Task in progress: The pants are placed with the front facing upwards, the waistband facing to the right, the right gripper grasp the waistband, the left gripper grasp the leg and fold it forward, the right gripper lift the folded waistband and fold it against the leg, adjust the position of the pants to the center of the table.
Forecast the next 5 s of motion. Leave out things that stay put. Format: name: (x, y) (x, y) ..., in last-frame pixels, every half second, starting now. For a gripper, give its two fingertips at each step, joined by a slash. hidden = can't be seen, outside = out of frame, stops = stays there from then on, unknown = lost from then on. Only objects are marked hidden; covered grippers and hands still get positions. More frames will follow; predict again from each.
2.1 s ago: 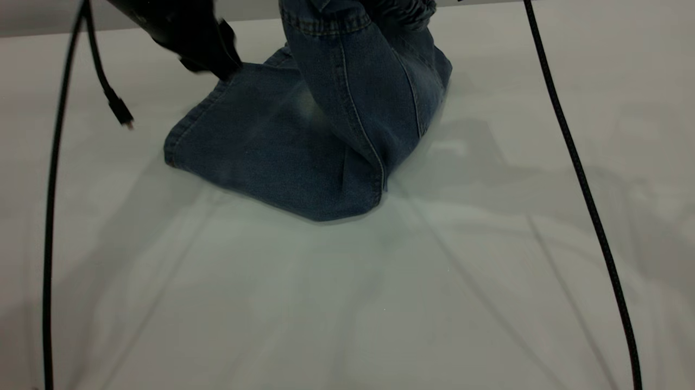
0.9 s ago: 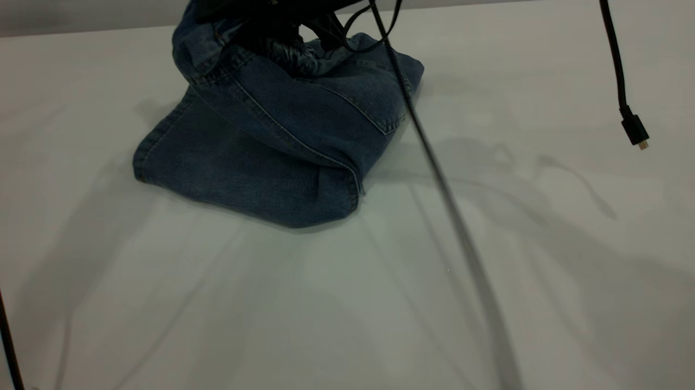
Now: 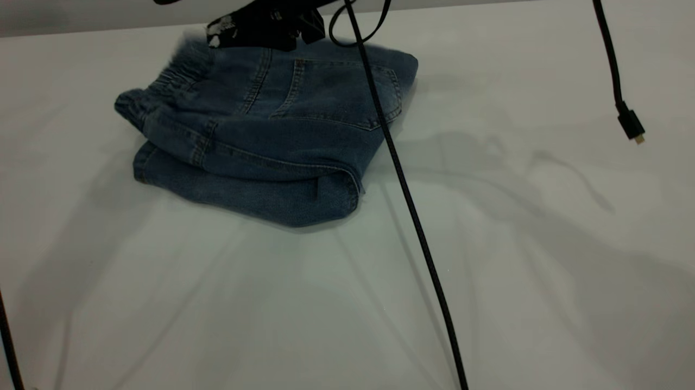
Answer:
blue denim pants: (274, 128) (274, 132) (274, 132) (274, 132) (274, 132) (274, 132) (282, 141) (286, 147) (287, 151) stops
right gripper: (155, 2)/(210, 42) (164, 20)/(225, 44) (219, 48)/(278, 50) (222, 89)/(276, 81) (231, 103)/(282, 88) (247, 107)/(297, 91) (267, 133)/(316, 119) (270, 142)/(316, 128) (255, 134)/(299, 119) outside outside

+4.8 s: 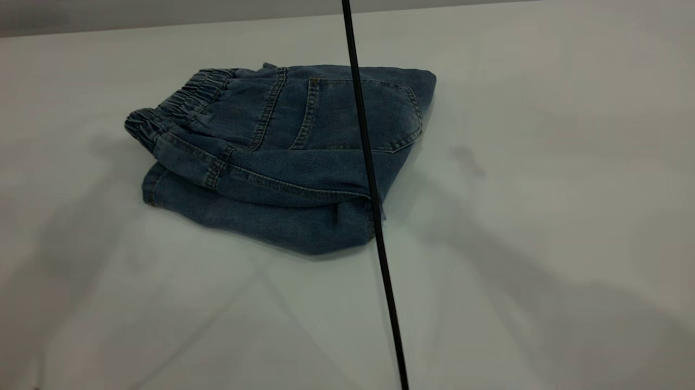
blue denim pants: (288, 153) (288, 153) (288, 153) (288, 153) (288, 153) (288, 153) (288, 153) (288, 153) (325, 188) (367, 207) (367, 208)
right gripper: outside outside (241, 97)/(290, 80) (245, 113)/(293, 97) (249, 123)/(291, 109) (253, 129)/(289, 118) (255, 116)/(289, 106) (271, 151)/(300, 146) (317, 196)/(344, 186) (367, 222)/(391, 207) (351, 136)/(380, 119)

